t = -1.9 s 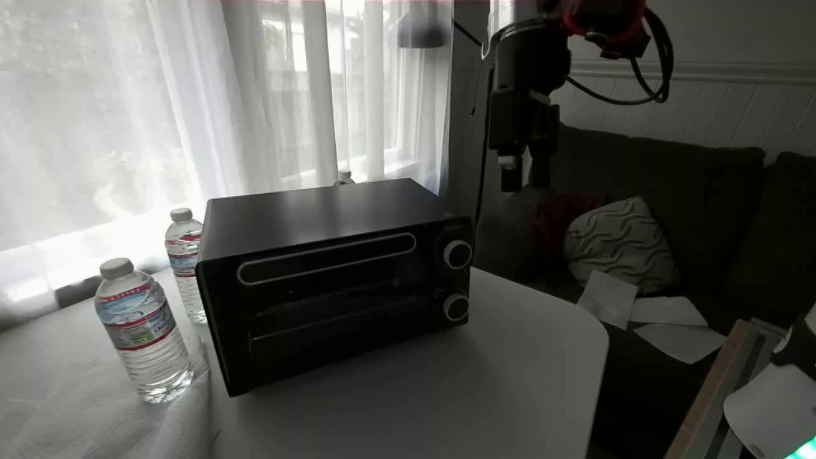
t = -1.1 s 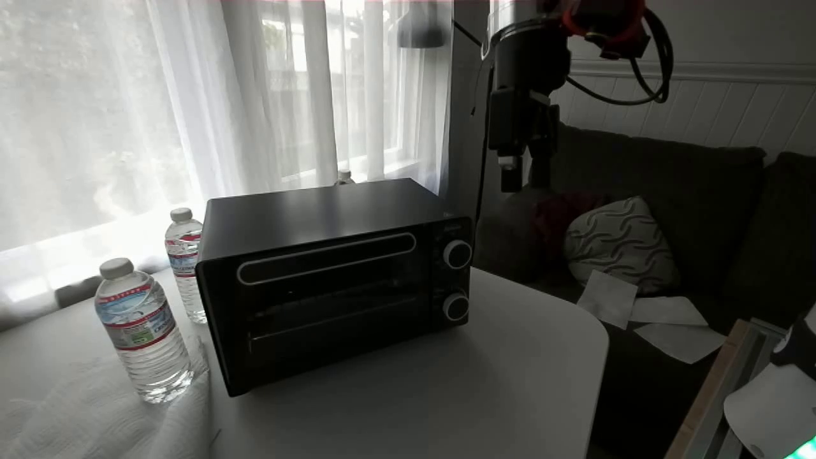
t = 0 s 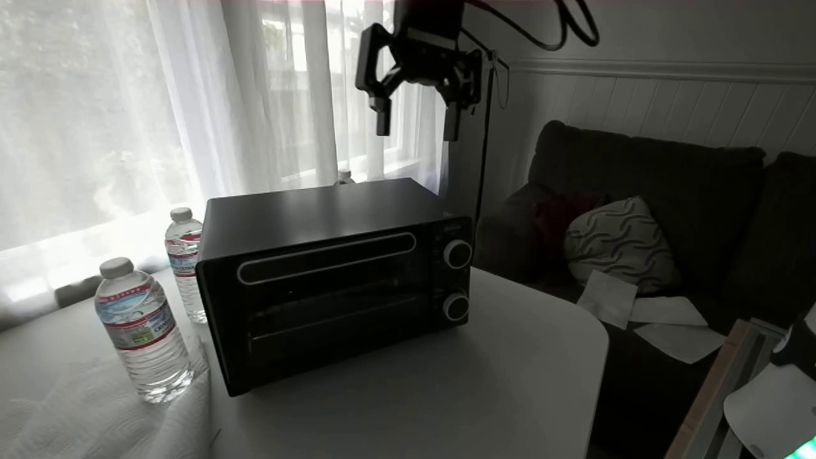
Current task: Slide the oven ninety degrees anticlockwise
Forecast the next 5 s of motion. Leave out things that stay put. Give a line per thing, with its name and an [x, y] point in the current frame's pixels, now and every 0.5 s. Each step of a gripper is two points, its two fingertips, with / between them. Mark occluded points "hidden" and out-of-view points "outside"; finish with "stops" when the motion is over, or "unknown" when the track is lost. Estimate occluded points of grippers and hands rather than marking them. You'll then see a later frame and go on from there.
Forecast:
gripper: [451, 141]/[390, 137] [350, 133]/[280, 111] [340, 135]/[270, 113] [317, 134]/[252, 117] [281, 156]/[232, 148] [246, 178]/[230, 176] [226, 188]/[225, 188] [223, 197]/[222, 197] [228, 195]/[227, 195] [232, 200]/[232, 200] [234, 212]/[233, 212]

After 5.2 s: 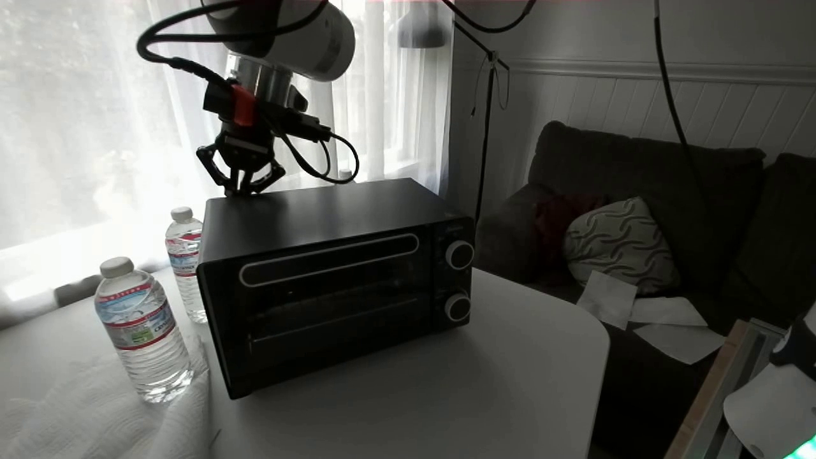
black toaster oven: [331, 279] [331, 279] [331, 280] [331, 280] [331, 281] [331, 282] [331, 283] [330, 289] [329, 291] [329, 295] [330, 313]
gripper: [234, 212]/[234, 212] [234, 212]/[234, 212] [232, 213]/[232, 213] [231, 214]/[231, 214] [228, 216]/[228, 216] [229, 217]/[228, 217] [228, 215]/[228, 215] [218, 225]/[217, 225] [215, 229]/[215, 229] [212, 233]/[211, 232] [196, 258]/[195, 258]

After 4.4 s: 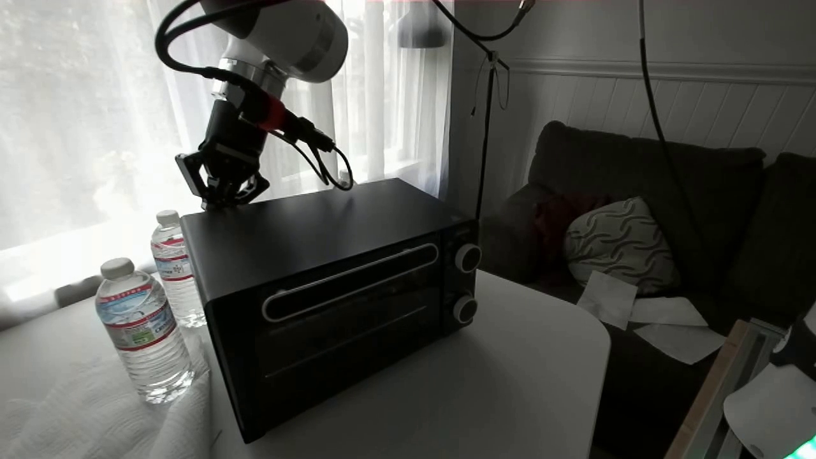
black toaster oven: [329, 292] [330, 309] [331, 326] [353, 342] [410, 348] [426, 351] [421, 351] [417, 351] stops
gripper: [213, 231]/[212, 231] [199, 251]/[198, 251] [216, 287]/[215, 287] [256, 304]/[255, 304] [316, 314]/[315, 314] [315, 298]/[315, 298] [321, 257]/[321, 257] [304, 204]/[304, 204] [353, 163]/[353, 163] [448, 165]/[448, 165] [557, 210]/[557, 210]

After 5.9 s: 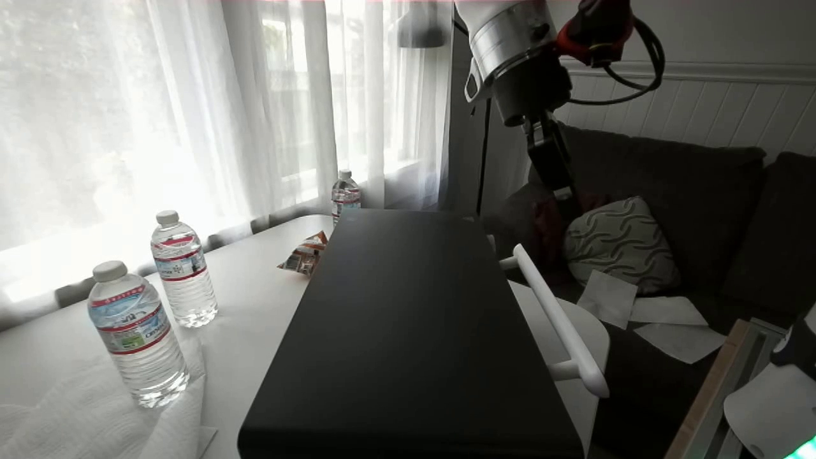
black toaster oven: [414, 351] [414, 351] [414, 351] [413, 350] [411, 350] [407, 349] [397, 346] [383, 343] [366, 338] [356, 335] [358, 337]
gripper: [573, 217]/[573, 217] [548, 243]/[548, 243] [521, 245]/[520, 246] [497, 238]/[496, 238] [490, 237]/[489, 237] [484, 236]/[484, 236] [458, 229]/[458, 229] [425, 223]/[424, 223] [384, 220]/[384, 220] [368, 219]/[368, 219] [372, 206]/[372, 206]

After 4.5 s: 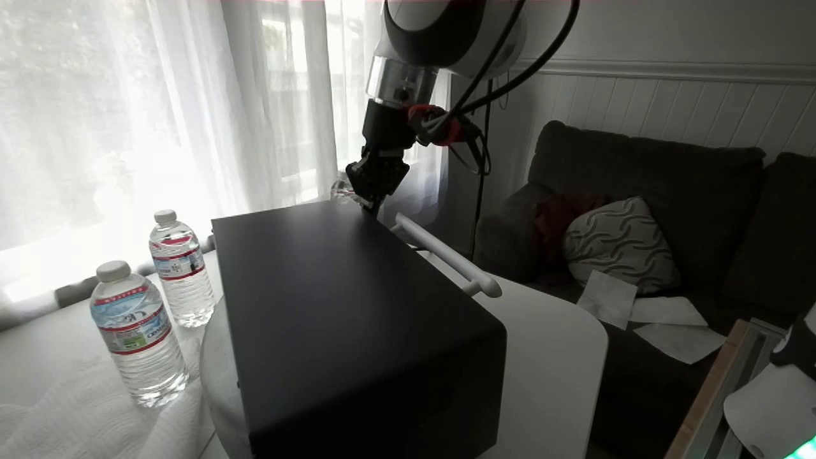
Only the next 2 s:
gripper: [368, 219]/[367, 219] [371, 208]/[371, 208] [429, 194]/[429, 194] [507, 171]/[505, 172] [571, 135]/[572, 138]

